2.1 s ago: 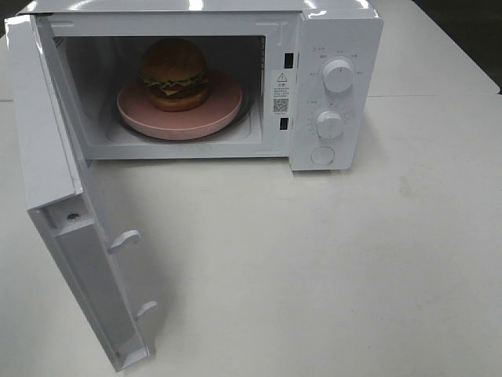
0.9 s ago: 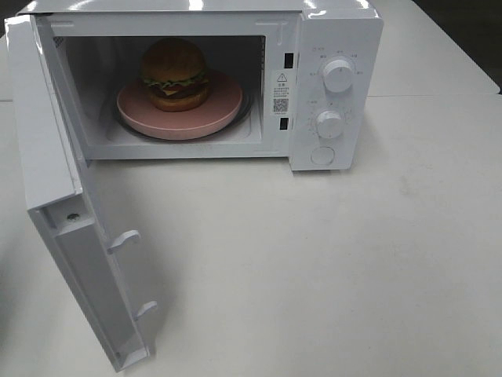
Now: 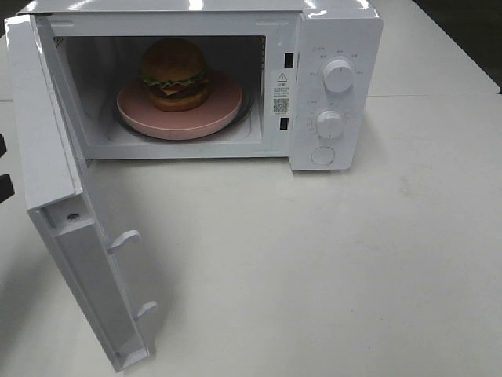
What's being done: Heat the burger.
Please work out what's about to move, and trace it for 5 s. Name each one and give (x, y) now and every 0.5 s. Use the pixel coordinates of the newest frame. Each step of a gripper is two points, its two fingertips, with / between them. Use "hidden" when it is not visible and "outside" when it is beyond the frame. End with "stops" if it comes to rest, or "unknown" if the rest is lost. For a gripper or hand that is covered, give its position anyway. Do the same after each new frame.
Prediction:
white microwave door: (69, 177) (122, 163) (163, 117) (168, 100) (168, 97) stops
left gripper: (1, 141)/(4, 147) (62, 123)/(67, 128) (128, 96)/(134, 101) (181, 79)/(187, 84) (225, 71)/(231, 75) (251, 70)/(257, 74) (238, 68)/(245, 71) (231, 94)/(241, 98) outside outside outside

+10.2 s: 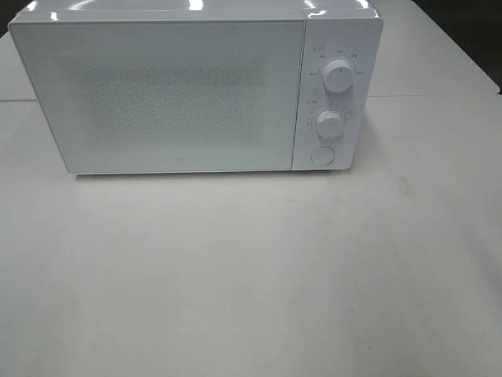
right gripper: outside (470, 89)/(491, 83) (423, 108)/(465, 104) (380, 141)/(432, 143) (341, 161)/(399, 165) (322, 156)/(380, 159) (325, 139)/(380, 144) (315, 127)/(366, 131) (302, 130)/(351, 131) (301, 127)/(347, 128) (301, 127)/(347, 127)

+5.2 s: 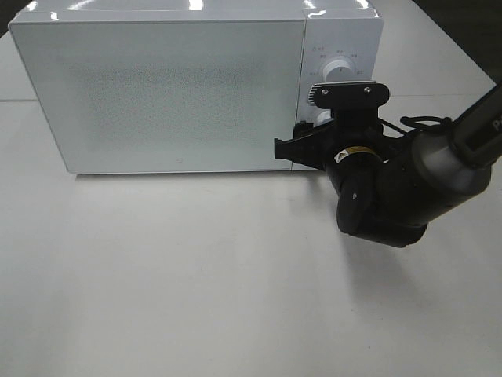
right gripper: (301, 127)/(347, 127) (304, 124)/(347, 125) (313, 123)/(344, 124) (316, 121)/(342, 127) (321, 115)/(336, 134) (326, 111)/(329, 138) (330, 110)/(323, 138) (330, 110)/(323, 139) (328, 107)/(322, 144) (319, 112)/(326, 160) (302, 157)/(322, 170)

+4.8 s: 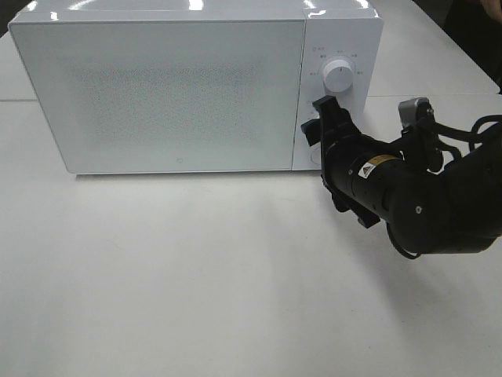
right gripper: (307, 128)/(333, 174) (295, 200)/(307, 163) (297, 231)/(314, 194) (342, 248)/(376, 205) (450, 243)/(486, 218) outside outside outside outside outside outside

